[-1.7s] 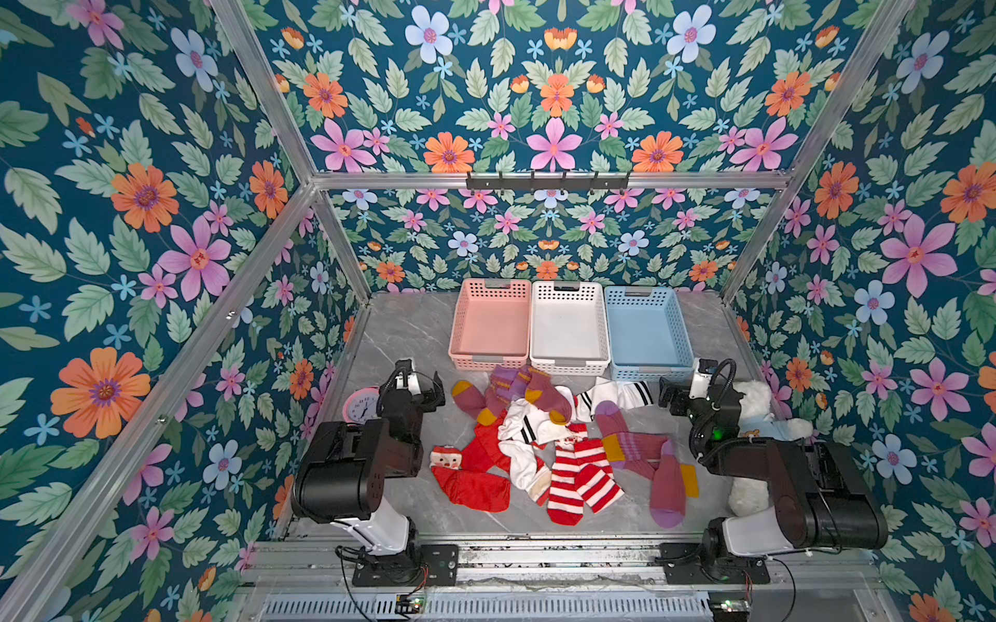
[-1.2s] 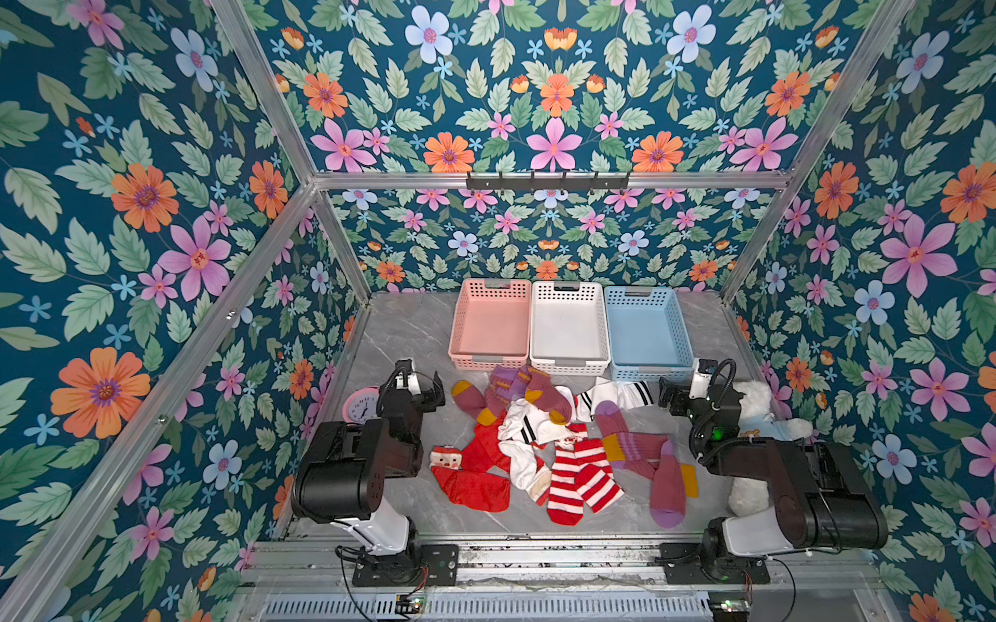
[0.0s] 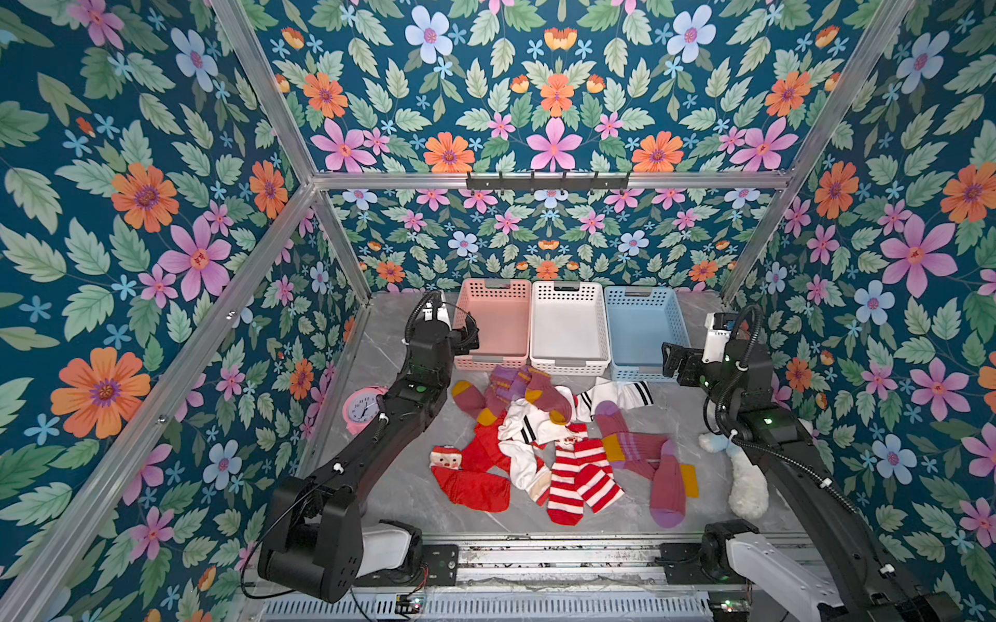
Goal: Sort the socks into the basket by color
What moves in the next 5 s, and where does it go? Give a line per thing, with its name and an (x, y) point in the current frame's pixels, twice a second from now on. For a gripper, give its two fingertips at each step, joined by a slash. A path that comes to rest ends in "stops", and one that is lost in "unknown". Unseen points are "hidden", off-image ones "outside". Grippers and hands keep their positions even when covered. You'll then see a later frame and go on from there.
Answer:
purple sock with yellow toe and heel: (543, 393) (543, 393) (543, 393) (543, 393) (543, 392) (551, 384) (581, 361) (608, 340) (633, 322) (647, 320) (645, 337)
left gripper: (456, 314)/(473, 316) (458, 320)/(476, 322) (459, 334)/(476, 336) (461, 340)/(478, 341) (462, 342)/(479, 344) (462, 342)/(480, 344) (463, 343)/(480, 345) (464, 346)/(481, 348) (465, 350)/(482, 352) (468, 356)/(486, 359) (478, 359)/(495, 362)
right gripper: (663, 347)/(680, 345) (635, 364)/(649, 357) (584, 398)/(597, 388) (560, 406)/(572, 393) (557, 405)/(564, 395) (567, 386)/(570, 381) (594, 348)/(598, 343) (617, 321)/(620, 317) (637, 302)/(640, 298) (646, 303)/(649, 299) (637, 328)/(641, 322)

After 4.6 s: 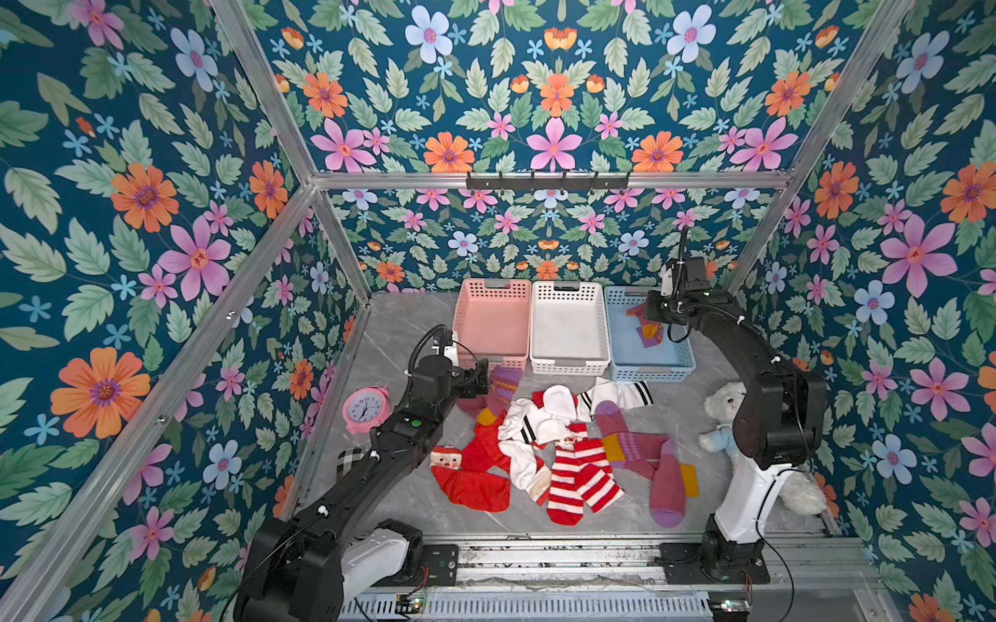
white sock with black stripes: (543, 418) (543, 418) (543, 418) (543, 418) (543, 418) (543, 418) (543, 418) (544, 417) (543, 405) (542, 390) (565, 365)
left gripper: (470, 358)/(487, 361) (479, 359)/(496, 362) (487, 358)/(503, 362) (498, 360)/(513, 367) (515, 369)/(529, 377) (534, 385)/(547, 394) (540, 389)/(552, 399) (548, 388)/(554, 392) (552, 369)/(557, 372) (556, 347)/(561, 350) (560, 322)/(565, 325)
right gripper: (644, 309)/(647, 305) (635, 333)/(640, 327) (629, 334)/(641, 319) (612, 349)/(623, 336) (602, 373)/(613, 361) (600, 380)/(610, 367) (602, 381)/(613, 368) (603, 383)/(614, 371) (607, 383)/(618, 372) (611, 383)/(621, 372) (618, 386)/(630, 376)

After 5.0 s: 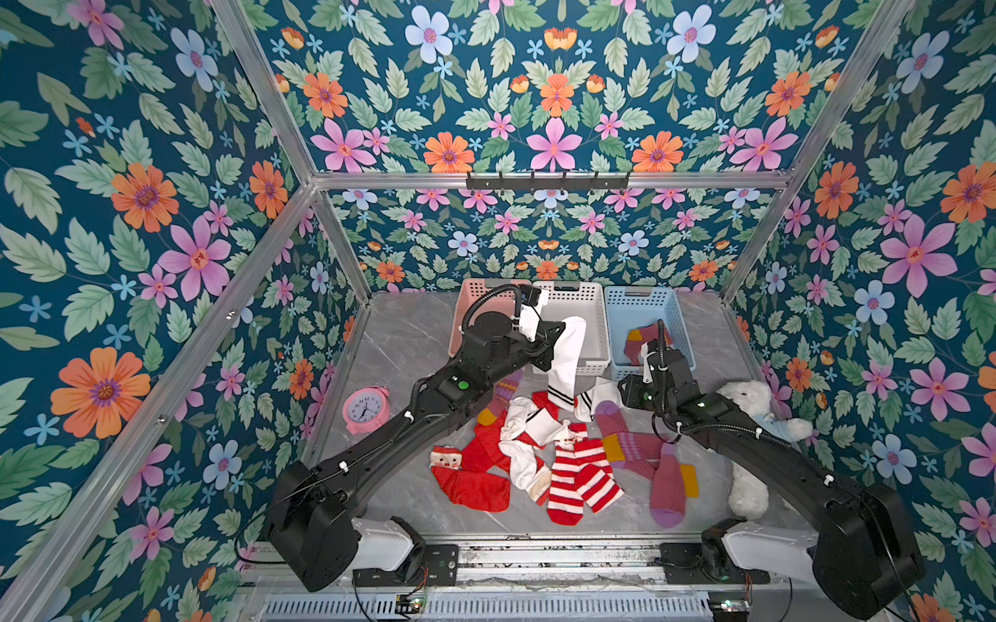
white sock with black stripes: (565, 365) (571, 336) (567, 324) (558, 320) (555, 322) (552, 327) (552, 336) stops
left gripper: (560, 322)/(565, 325) (569, 296)/(574, 299) (564, 281)/(569, 284) (555, 275)/(560, 278) (553, 282)/(558, 285) (554, 291)/(559, 294) (548, 288)/(559, 299) (534, 305)/(545, 314) (528, 314)/(540, 322) stops
right gripper: (618, 386)/(630, 376) (628, 391)/(641, 381) (635, 395)/(647, 386) (638, 399)/(650, 389) (640, 400)/(653, 391) (641, 403)/(654, 393) (640, 406)/(652, 395) (632, 406)/(644, 393) (626, 401)/(639, 389) stops

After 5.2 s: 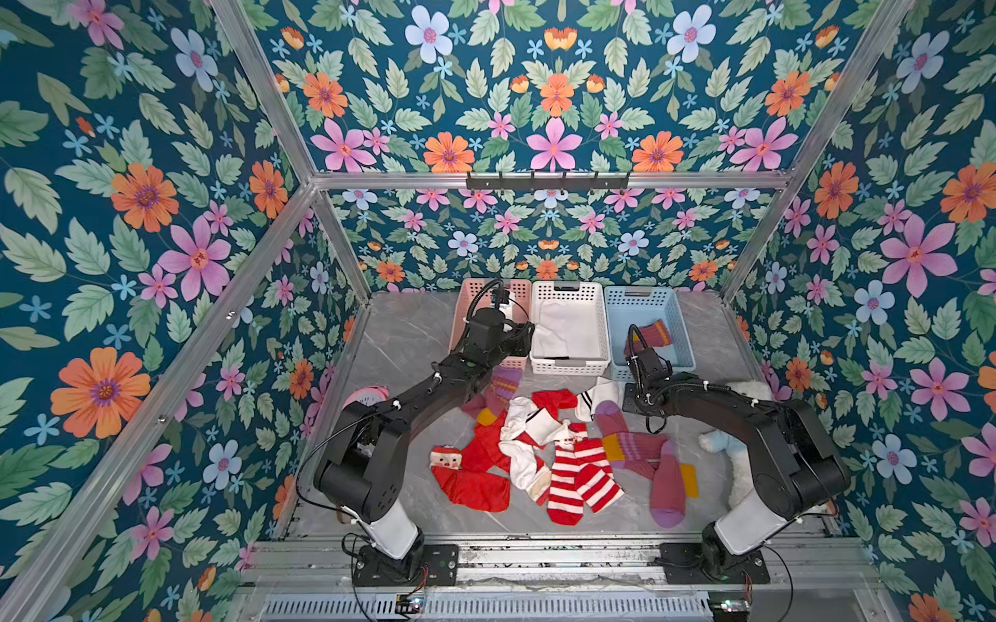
white sock with black stripes: (624, 393) (624, 393) (624, 393) (624, 393) (624, 392) (626, 379) (622, 359) (606, 344) (586, 339) (579, 341) (575, 343)
left gripper: (523, 320)/(535, 328) (523, 322)/(535, 329) (523, 325)/(535, 333) (522, 327)/(534, 334) (521, 327)/(534, 334) (521, 327)/(534, 335) (521, 331)/(533, 339) (517, 339)/(530, 347) (512, 349)/(525, 356) (508, 354)/(522, 360) (505, 356)/(519, 362)
right gripper: (624, 400)/(632, 392) (617, 392)/(627, 385) (617, 397)/(629, 387) (617, 400)/(627, 392) (620, 393)/(626, 389) (628, 372)/(633, 369) (628, 348)/(633, 344) (614, 329)/(619, 326) (590, 320)/(594, 317) (576, 321)/(580, 318) (575, 324)/(581, 317)

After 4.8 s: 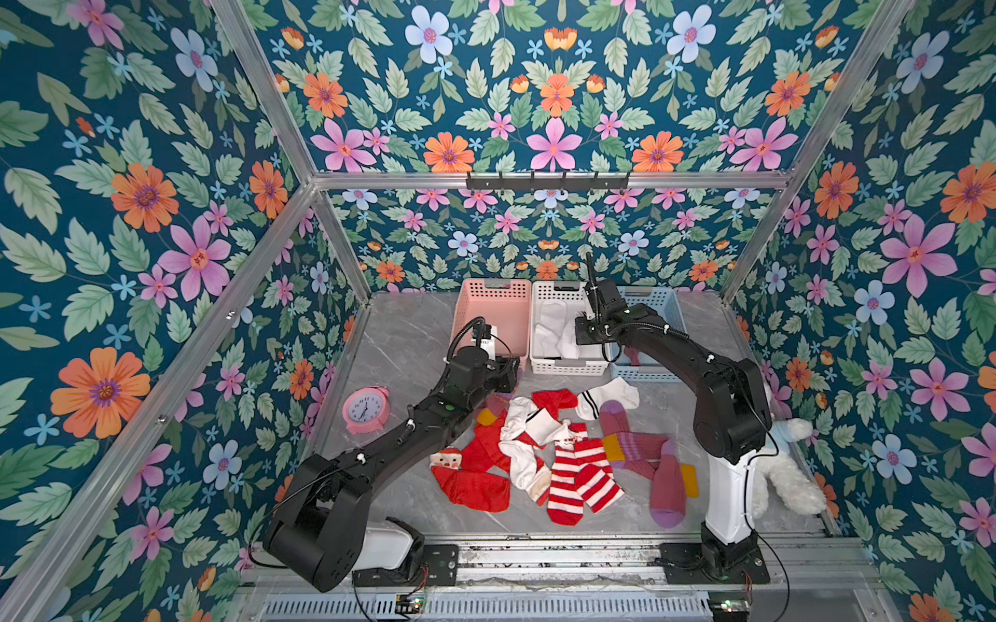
red sock with patterned cuff: (468, 482) (468, 482) (468, 482) (468, 482) (468, 482) (469, 482) (473, 484) (474, 440) (467, 392) (461, 336) (459, 317)
left gripper: (506, 356)/(520, 362) (504, 356)/(518, 362) (503, 358)/(517, 364) (487, 390)/(503, 397) (465, 433)/(481, 439) (455, 460)/(470, 465) (464, 457)/(468, 460) (472, 402)/(476, 405) (475, 348)/(479, 351) (465, 292)/(470, 294) (464, 271)/(468, 272)
right gripper: (576, 323)/(580, 320) (573, 325)/(582, 313) (579, 330)/(588, 317) (577, 359)/(588, 347) (577, 363)/(588, 351) (578, 367)/(588, 355) (580, 369)/(591, 356) (582, 367)/(593, 355) (585, 367)/(596, 355) (591, 378)/(602, 365) (595, 384)/(605, 372)

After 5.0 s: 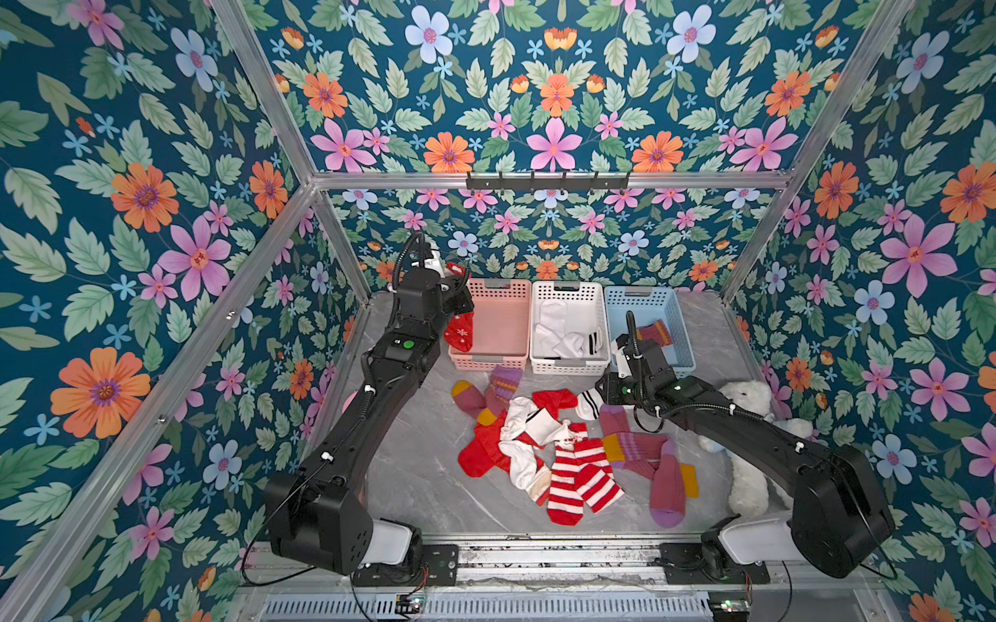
red sock with patterned cuff: (459, 317) (472, 319) (484, 325) (489, 328) stops
left gripper: (464, 271)/(468, 272) (472, 277)/(477, 279) (483, 287)/(488, 288) (492, 292)/(498, 295) (486, 284)/(502, 290) (475, 299)/(491, 303) (480, 322)/(495, 327) (483, 332)/(499, 336) stops
right gripper: (595, 384)/(605, 372) (596, 386)/(607, 373) (598, 389)/(609, 377) (603, 397)/(615, 384) (609, 402)/(621, 389) (614, 411)/(627, 398) (611, 435)/(622, 423) (606, 450)/(617, 438) (595, 457)/(605, 444) (597, 454)/(603, 445) (602, 443)/(607, 435)

